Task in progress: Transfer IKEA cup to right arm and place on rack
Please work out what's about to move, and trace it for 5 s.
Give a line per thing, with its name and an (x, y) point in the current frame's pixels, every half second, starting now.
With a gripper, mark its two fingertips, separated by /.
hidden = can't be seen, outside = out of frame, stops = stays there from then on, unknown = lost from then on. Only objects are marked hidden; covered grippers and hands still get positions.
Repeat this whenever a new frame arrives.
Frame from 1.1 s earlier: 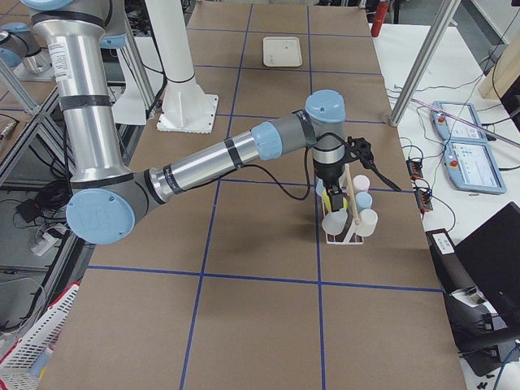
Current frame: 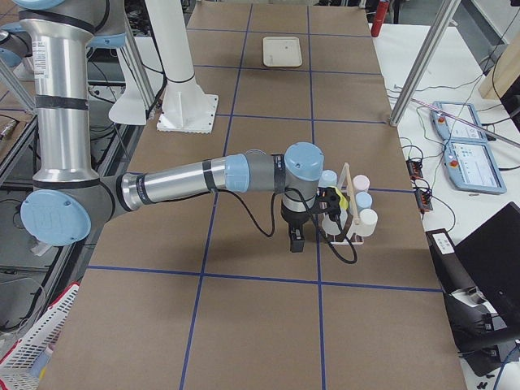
robot's right gripper: (291, 220)/(295, 248) (284, 226)/(286, 254) (282, 230)/(284, 258) (284, 246)/(287, 274) (288, 247)/(291, 276) (291, 242)/(292, 271) (287, 237)/(288, 267) (286, 241)/(286, 271) (286, 242)/(286, 272) (285, 245)/(285, 274) (284, 247)/(284, 276)

